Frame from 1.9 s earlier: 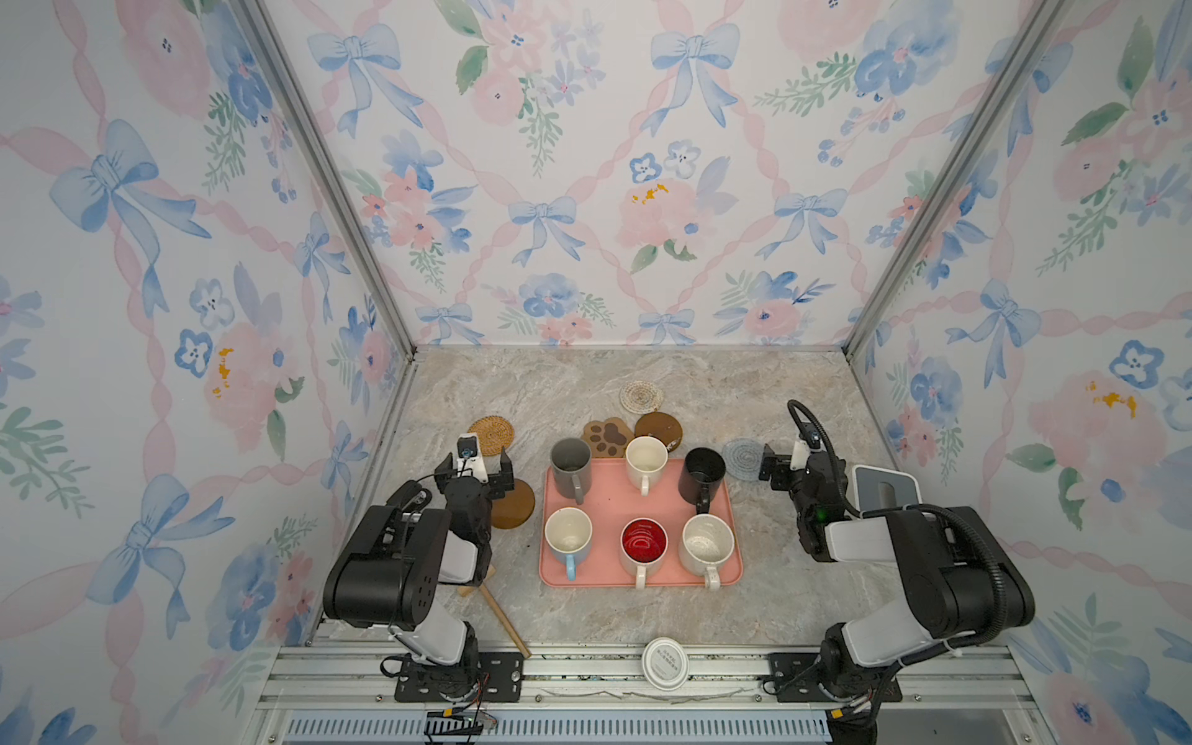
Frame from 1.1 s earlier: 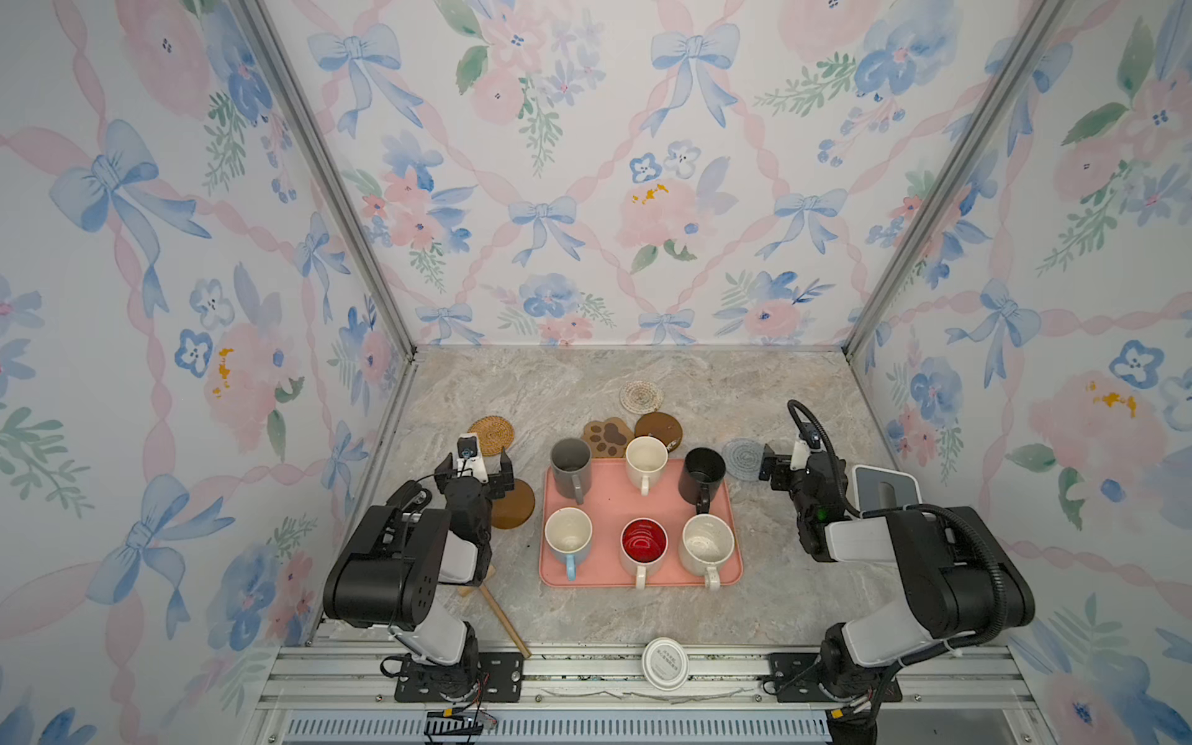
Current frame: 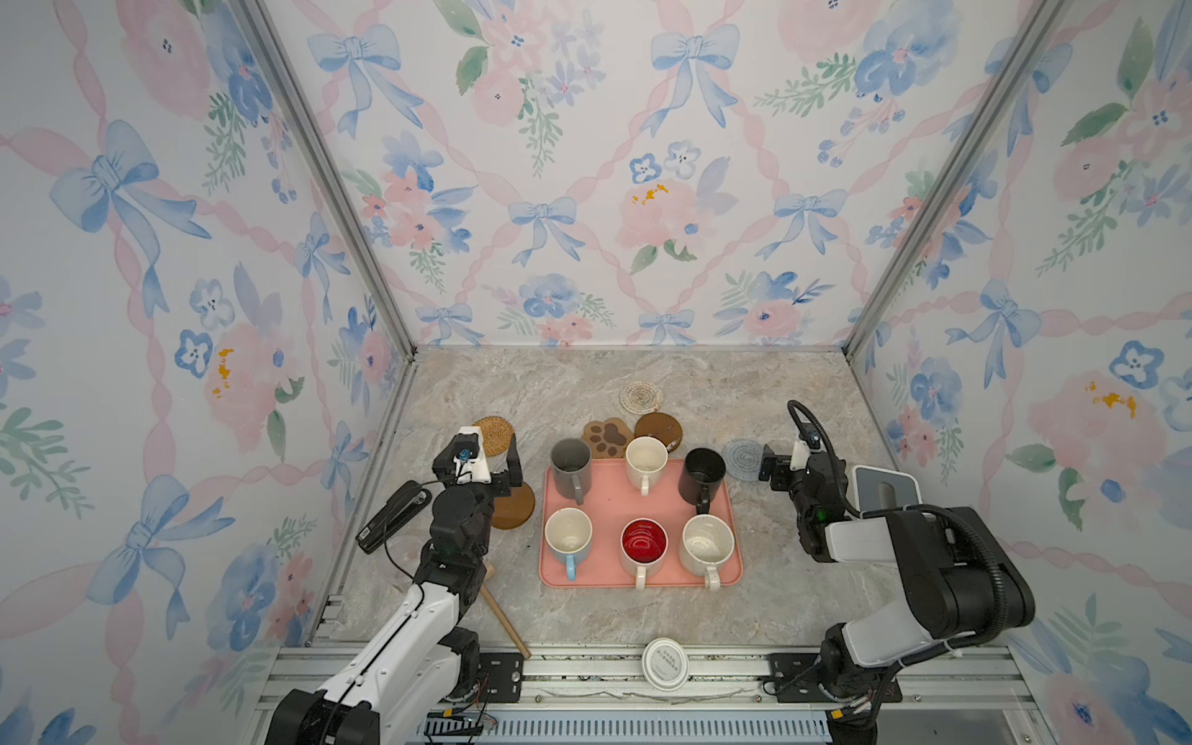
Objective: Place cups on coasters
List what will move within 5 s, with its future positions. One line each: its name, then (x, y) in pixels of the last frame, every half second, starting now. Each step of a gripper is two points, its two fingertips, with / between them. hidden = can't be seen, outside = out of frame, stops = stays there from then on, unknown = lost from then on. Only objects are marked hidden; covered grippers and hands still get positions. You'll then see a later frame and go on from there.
robot's left gripper: (462, 437)/(512, 437) (484, 434)/(530, 437) (486, 434)/(530, 436) (492, 436)/(534, 437) (498, 437)/(540, 439) (498, 438)/(540, 440) (499, 439)/(541, 442) (500, 440)/(541, 442) (503, 438)/(544, 439) (498, 433)/(540, 430) (488, 435)/(528, 425)
robot's right gripper: (766, 447)/(811, 449) (766, 438)/(806, 439) (731, 414)/(763, 407) (709, 454)/(742, 444) (708, 491)/(739, 486) (697, 494)/(724, 493) (696, 498)/(720, 497) (695, 498)/(722, 497) (739, 462)/(760, 465) (759, 458)/(759, 458) (752, 452)/(752, 453)

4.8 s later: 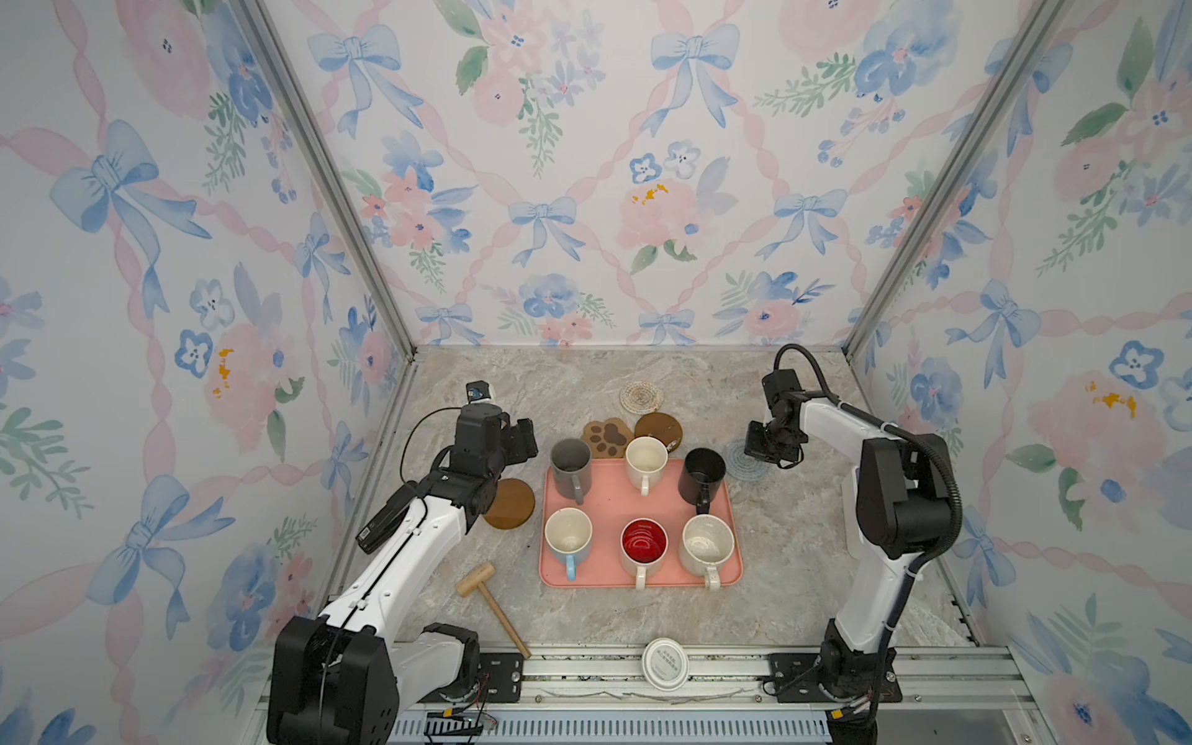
blue-grey round coaster: (745, 456) (745, 441) (744, 433) (743, 428) (743, 428) (743, 428) (743, 428) (747, 430) (756, 434) stops
pale woven coaster: (639, 397) (639, 397) (639, 397) (639, 397) (639, 397) (639, 397) (665, 400) (693, 414) (711, 428) stops
robot's left gripper: (489, 433)/(529, 424) (486, 434)/(526, 423) (481, 429)/(522, 419) (480, 427)/(520, 416) (479, 431)/(520, 421) (476, 439)/(517, 429) (476, 440)/(517, 430) (478, 441)/(519, 431) (483, 444)/(524, 435) (491, 442)/(526, 434) (497, 459)/(500, 458)
robot's right gripper: (756, 457)/(756, 457) (750, 437)/(750, 437) (751, 423)/(752, 423) (688, 357)/(688, 357) (650, 380)/(650, 380) (645, 389)/(645, 389) (665, 391)/(665, 391) (699, 406)/(700, 406) (717, 426)/(718, 426) (720, 429)/(721, 429) (722, 393)/(725, 393)

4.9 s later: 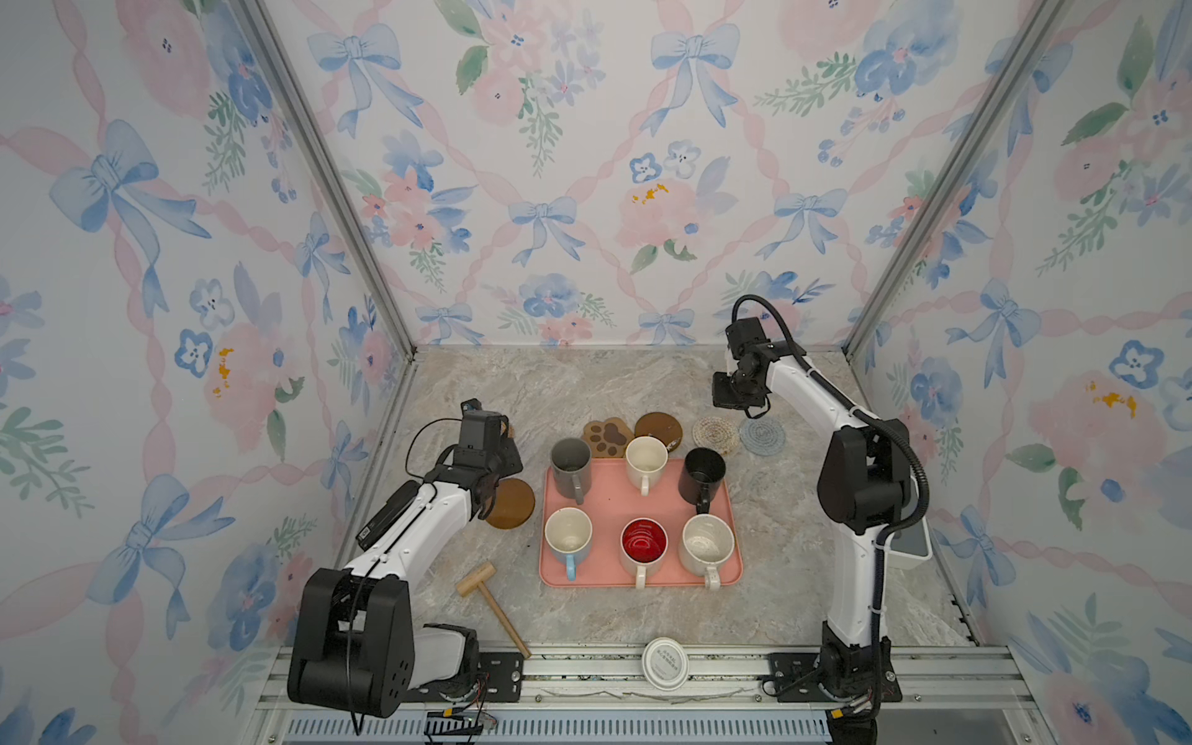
brown wooden coaster: (509, 503) (509, 503) (509, 503) (509, 503) (510, 501) (515, 496) (520, 488) (524, 474) (528, 458) (534, 444) (536, 438)
robot's left gripper: (496, 455)/(507, 451) (496, 486)/(497, 485) (492, 507)/(493, 507) (494, 518)/(495, 518) (498, 529)/(499, 528) (494, 526)/(494, 526) (502, 516)/(502, 516) (509, 512)/(510, 512) (515, 492)/(515, 491) (523, 467)/(523, 467) (530, 452)/(530, 452)

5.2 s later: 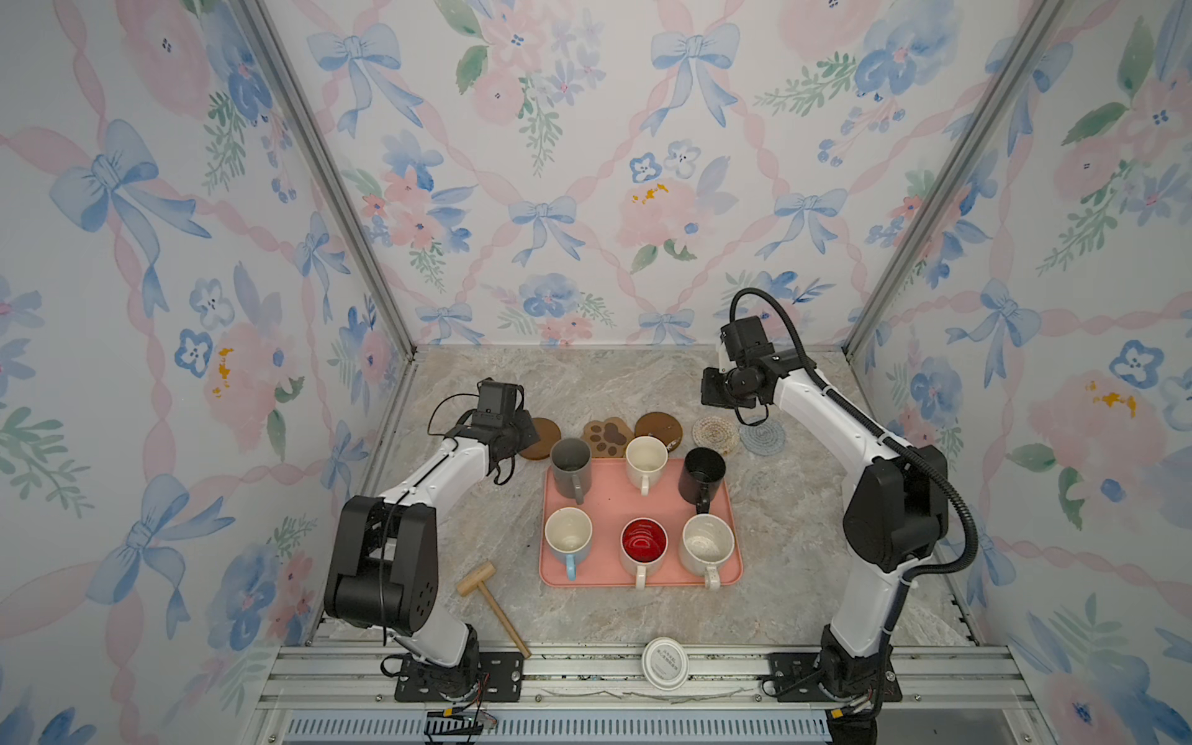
robot's left gripper: (523, 433)/(523, 433) (488, 425)/(488, 425) (488, 435)/(489, 435) (489, 437)/(489, 437) (487, 439)/(488, 439) (486, 443)/(487, 442) (488, 443)/(488, 443) (491, 443)/(492, 443) (488, 428)/(489, 428) (521, 409)/(522, 409) (551, 426)/(571, 423)
robot's right gripper: (706, 395)/(709, 396) (719, 395)/(722, 396) (728, 407)/(730, 407) (729, 410)/(730, 410) (729, 411)/(731, 411) (730, 409)/(732, 409) (731, 410)/(732, 410) (730, 409)/(734, 410) (734, 399)/(748, 401) (729, 451)/(758, 448) (711, 541)/(748, 530)

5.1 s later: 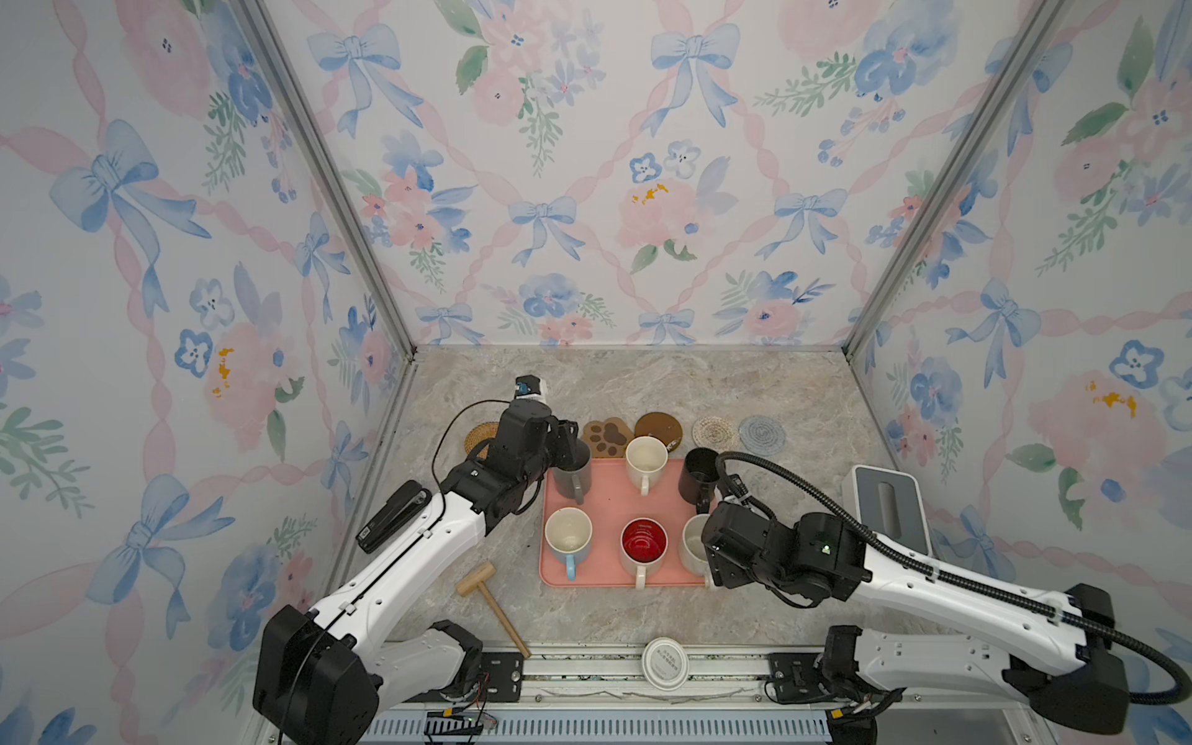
white speckled mug: (708, 548) (708, 548) (708, 548) (708, 548) (713, 545) (732, 538) hidden (778, 435) (774, 419) stops
robot's right gripper: (709, 554)/(748, 543) (700, 572)/(729, 564) (697, 581)/(722, 576) (703, 577)/(716, 575) (717, 577)/(725, 575) (744, 567)/(753, 566) (770, 516)/(778, 516) (773, 459)/(780, 460) (772, 440)/(779, 441) stops

